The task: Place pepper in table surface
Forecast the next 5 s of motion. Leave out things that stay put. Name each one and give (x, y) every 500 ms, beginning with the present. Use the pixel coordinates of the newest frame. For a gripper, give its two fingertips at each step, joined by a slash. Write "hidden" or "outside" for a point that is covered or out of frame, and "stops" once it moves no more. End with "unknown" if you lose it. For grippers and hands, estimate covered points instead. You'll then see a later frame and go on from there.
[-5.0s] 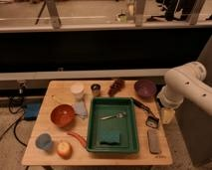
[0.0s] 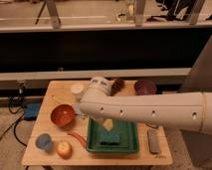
robot's right gripper: (108, 129)/(89, 111) (102, 129)/(82, 112) (97, 132)/(77, 115) (94, 133)/(75, 117) (92, 135)/(74, 118) (90, 137)/(72, 121) (88, 136)/(67, 125) (84, 133)/(60, 130) (79, 132)/(54, 136) (80, 132)/(55, 136) (80, 132)/(56, 137)

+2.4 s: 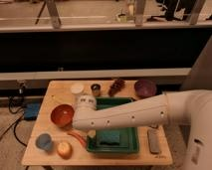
red chili pepper: (79, 139) (79, 139) (79, 139) (79, 139) (79, 139) (79, 139) (79, 139) (79, 138) (78, 136) (78, 135) (78, 134)
robot's right gripper: (90, 136)/(73, 120) (89, 137)/(69, 123) (85, 133)/(61, 129) (80, 132)/(55, 135) (80, 132)/(55, 136) (80, 132)/(56, 137) (81, 132)/(57, 137) (83, 132)/(60, 137) (85, 134)/(62, 141) (82, 136)/(66, 142) (78, 138)/(69, 141)

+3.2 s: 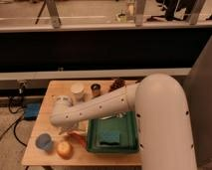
red chili pepper: (79, 139) (79, 137) (78, 136) (78, 135) (78, 133) (78, 132) (77, 130) (77, 129) (77, 128) (76, 126) (76, 125)
robot's right gripper: (82, 132)/(58, 136) (84, 133)/(61, 139) (85, 135)/(63, 141) (80, 137)/(68, 141) (77, 138)/(71, 140) (75, 138)/(74, 139) (75, 134)/(74, 134) (76, 127)/(75, 128) (76, 125)/(74, 125) (76, 123)/(74, 123) (75, 121)/(74, 121)

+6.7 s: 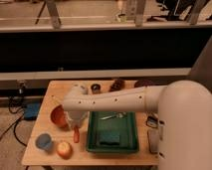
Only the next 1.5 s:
red chili pepper: (77, 133) (79, 137) (80, 139) (80, 139)
robot's right gripper: (75, 130)/(73, 130) (77, 133)/(75, 134) (82, 134)/(74, 136) (88, 132)/(67, 138)

